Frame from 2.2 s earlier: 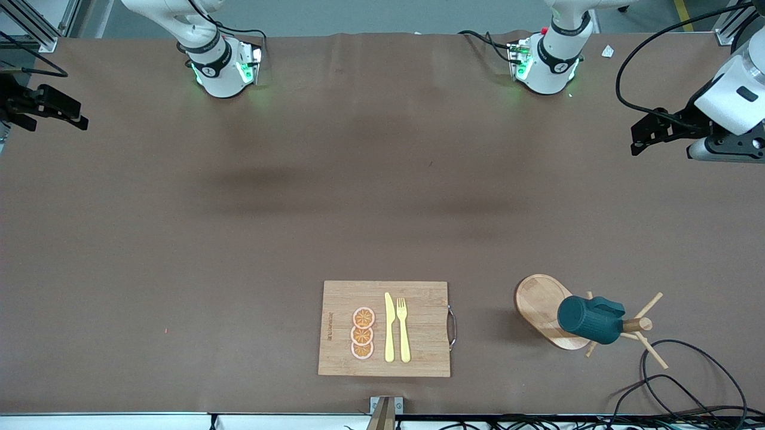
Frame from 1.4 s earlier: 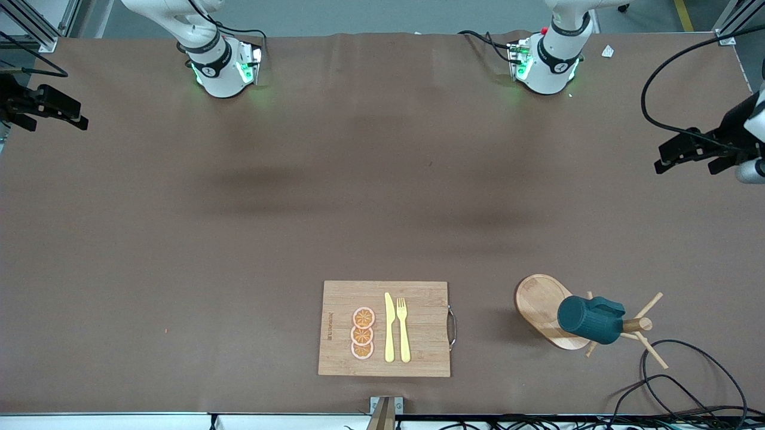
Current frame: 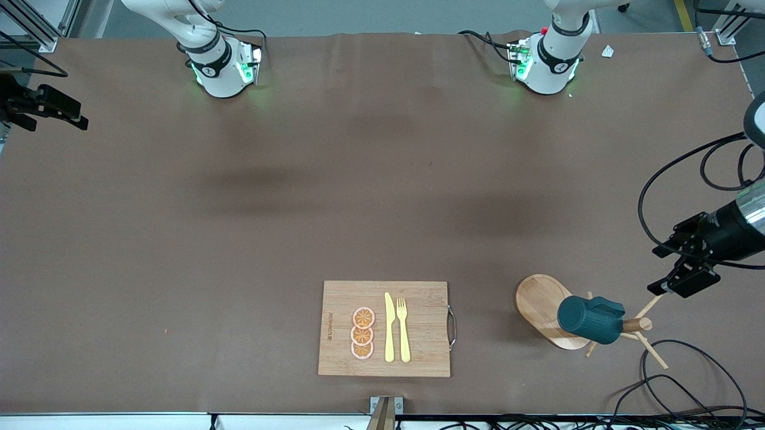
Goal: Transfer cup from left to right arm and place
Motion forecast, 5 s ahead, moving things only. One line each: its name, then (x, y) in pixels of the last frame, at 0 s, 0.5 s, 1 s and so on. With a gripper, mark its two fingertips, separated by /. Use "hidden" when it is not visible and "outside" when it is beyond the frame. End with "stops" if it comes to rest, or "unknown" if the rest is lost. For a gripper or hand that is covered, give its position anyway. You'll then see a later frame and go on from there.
dark teal cup: (591, 319) (591, 319) (591, 319) (591, 319) (591, 319) (591, 318) (588, 318) (577, 313) (560, 305) (484, 274) (425, 250)
robot's left gripper: (652, 292)/(656, 257) (633, 320)/(629, 282) (610, 323)/(604, 284) (608, 330)/(599, 291) (602, 336)/(593, 297) (596, 338)/(587, 301) (594, 337)/(586, 305) (588, 339)/(579, 305) (569, 325)/(562, 291) (480, 293)/(487, 262) (409, 257)/(429, 234)

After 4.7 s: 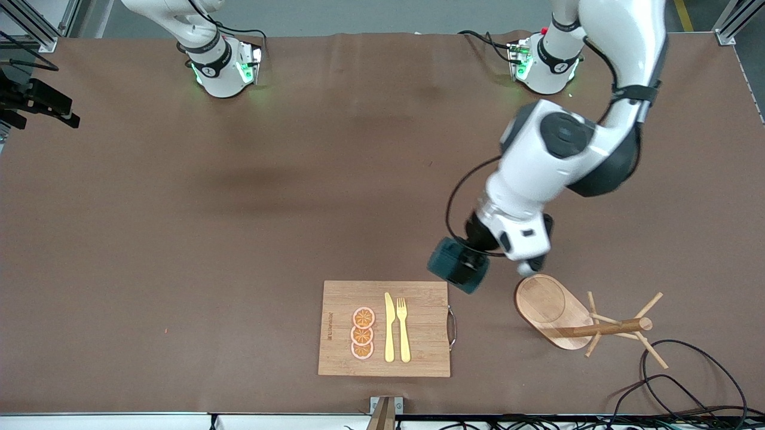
dark teal cup: (459, 264) (410, 243) (375, 221) (356, 205) (355, 212) (364, 222) stops
robot's left gripper: (451, 279)/(463, 251) (393, 249)/(417, 229) (357, 223)/(384, 209) (341, 205)/(368, 199) (343, 222)/(372, 223) (351, 225)/(379, 226) (351, 215)/(381, 215) (346, 181)/(375, 177) (358, 145)/(385, 132) (378, 102)/(405, 84) (419, 69)/(450, 46)
robot's right gripper: (27, 125)/(76, 124) (26, 124)/(76, 123) (36, 134)/(84, 133) (52, 159)/(97, 159) (61, 173)/(105, 173) (105, 185)/(145, 186) (163, 193)/(201, 194) (221, 203)/(257, 200) (276, 201)/(311, 203) (319, 199)/(351, 208) (330, 205)/(359, 214)

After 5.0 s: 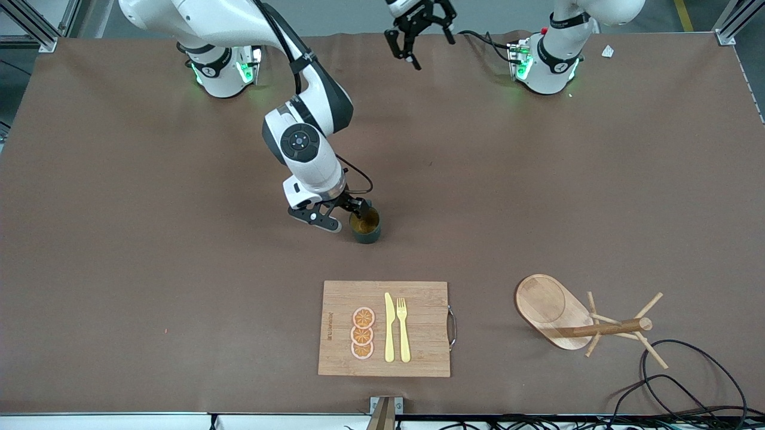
dark teal cup: (366, 223) (366, 223) (365, 223) (361, 222) (313, 223) (235, 220) (179, 218) (172, 218) stops
robot's left gripper: (419, 69)/(450, 46) (482, 96)/(520, 68) (559, 128)/(605, 105) (640, 156)/(693, 145) (658, 152)/(716, 148) (665, 149)/(720, 146) (655, 142)/(710, 142) (637, 136)/(691, 142) (635, 130)/(689, 136) stops
robot's right gripper: (330, 205)/(359, 215) (340, 216)/(356, 222) (350, 217)/(357, 220) (348, 219)/(349, 219) (300, 227)/(301, 226) (219, 228)/(220, 227) (157, 227)/(158, 226) (148, 226)/(149, 225) (152, 226)/(153, 225) (149, 231)/(158, 219) (136, 232)/(158, 205)

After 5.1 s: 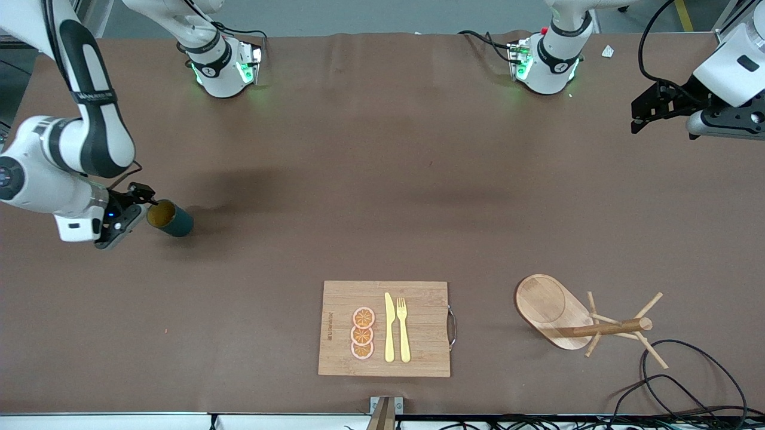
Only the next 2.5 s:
robot's right gripper: (128, 228)/(153, 203) (90, 204)/(127, 189) (64, 190)/(108, 183) (54, 186)/(100, 180) (49, 170)/(95, 165) (34, 148)/(82, 144)

